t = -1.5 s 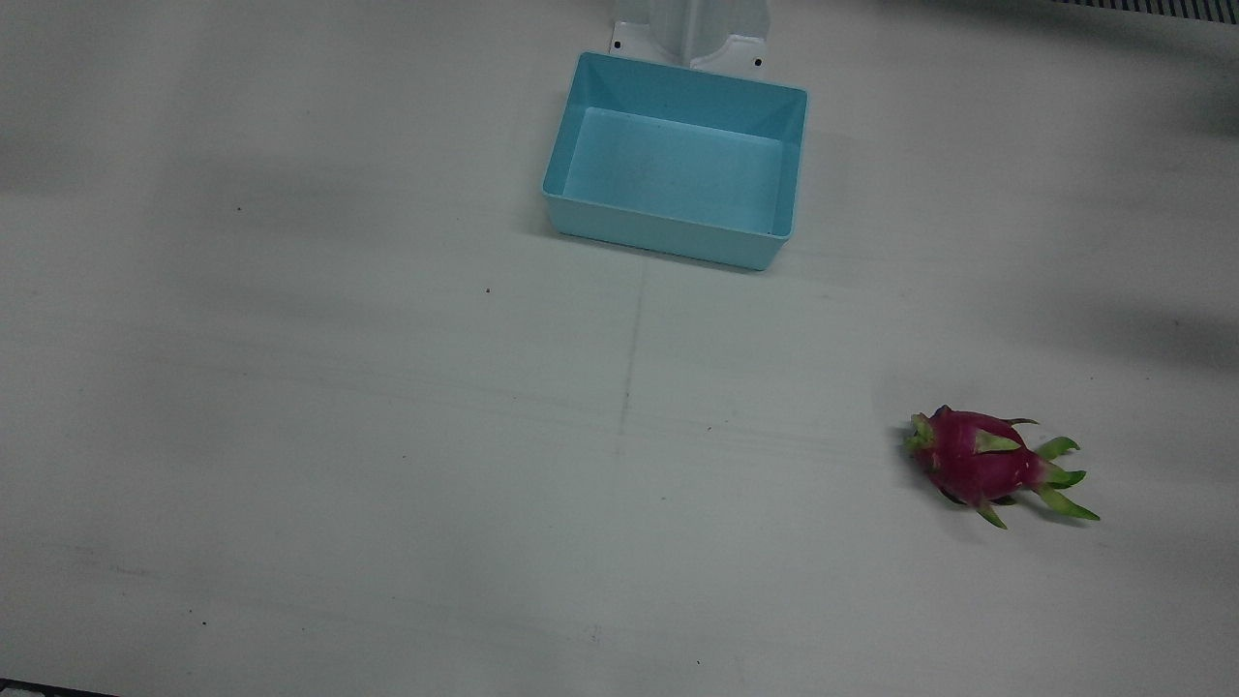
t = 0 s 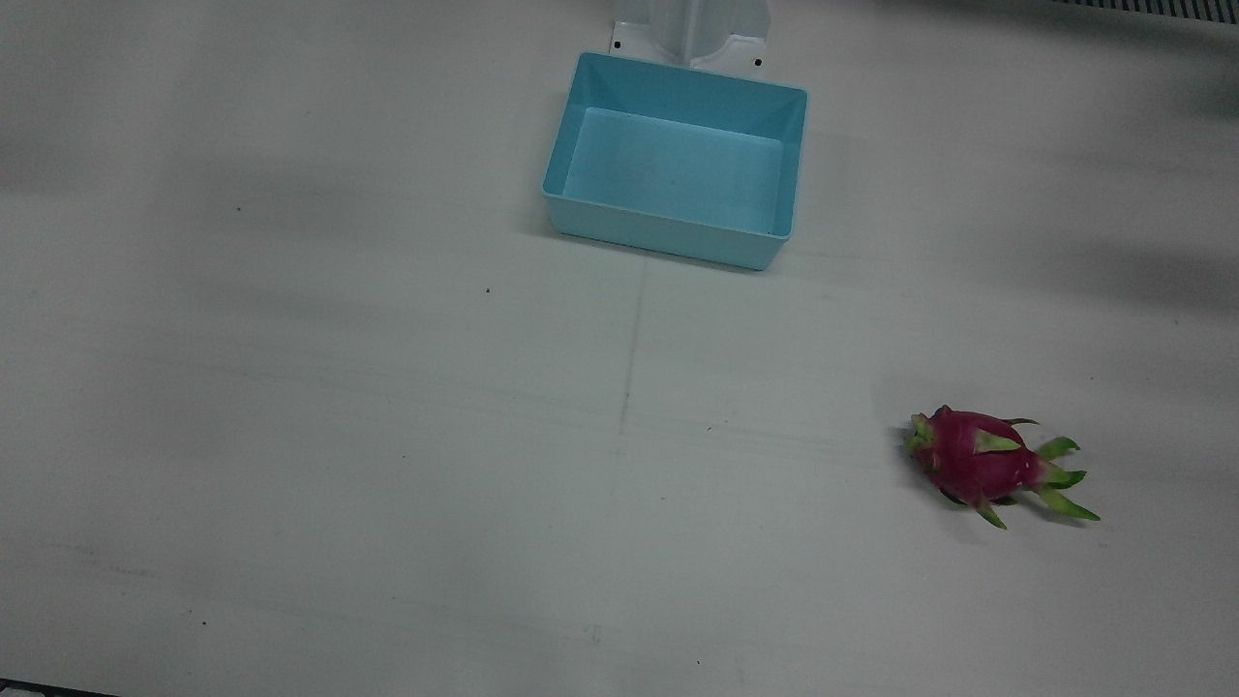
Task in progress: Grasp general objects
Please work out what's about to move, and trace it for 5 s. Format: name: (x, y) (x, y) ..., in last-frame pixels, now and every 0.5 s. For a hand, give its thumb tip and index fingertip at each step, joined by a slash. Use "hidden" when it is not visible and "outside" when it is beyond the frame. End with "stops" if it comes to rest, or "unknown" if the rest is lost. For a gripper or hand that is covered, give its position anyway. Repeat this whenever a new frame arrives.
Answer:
five-fingered robot hand: outside outside outside outside outside outside outside outside outside (945, 339)/(936, 518) (926, 356)/(920, 525)

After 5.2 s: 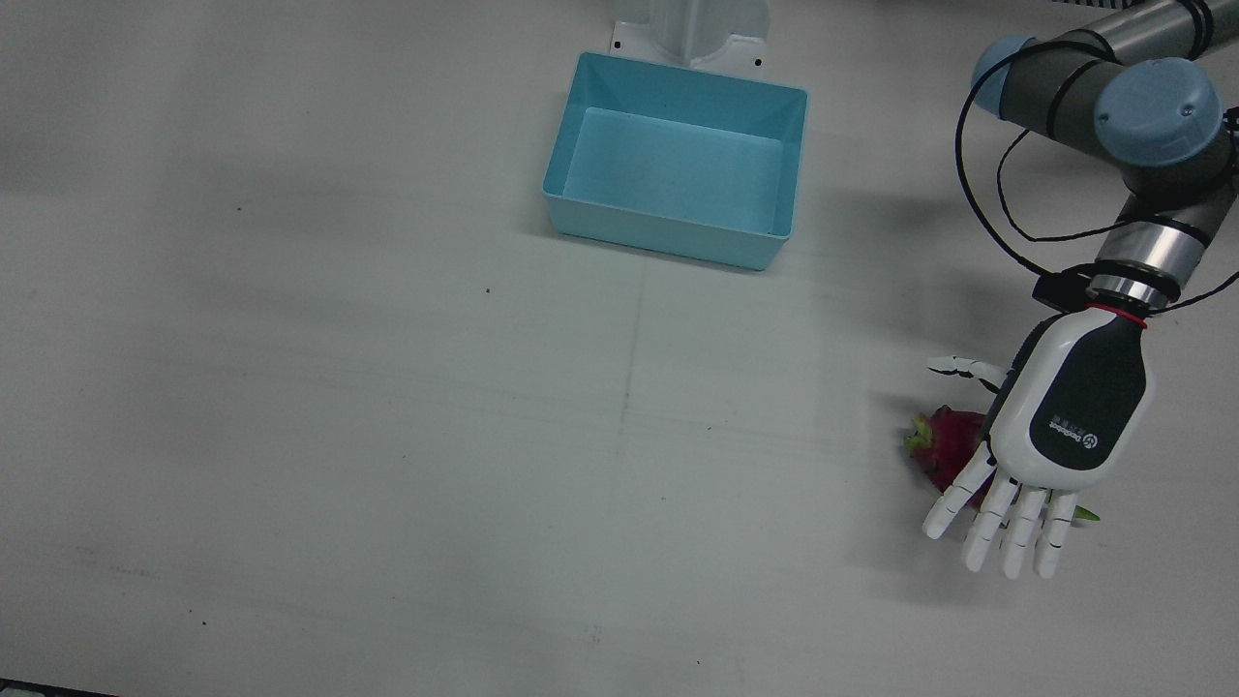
pink dragon fruit: (987, 461) (987, 461) (987, 461) (987, 461) (988, 459) (989, 458) (970, 424) (923, 342) (876, 261) (779, 186) (667, 114)
five-fingered robot hand: (931, 364)/(931, 532) (937, 372)/(940, 539) (942, 380)/(948, 546) (947, 388)/(957, 550) (952, 394)/(959, 530) (957, 401)/(961, 510) (942, 369)/(938, 470) (899, 283)/(878, 403) (856, 197)/(819, 335) (772, 121)/(722, 249) (676, 51)/(614, 156)

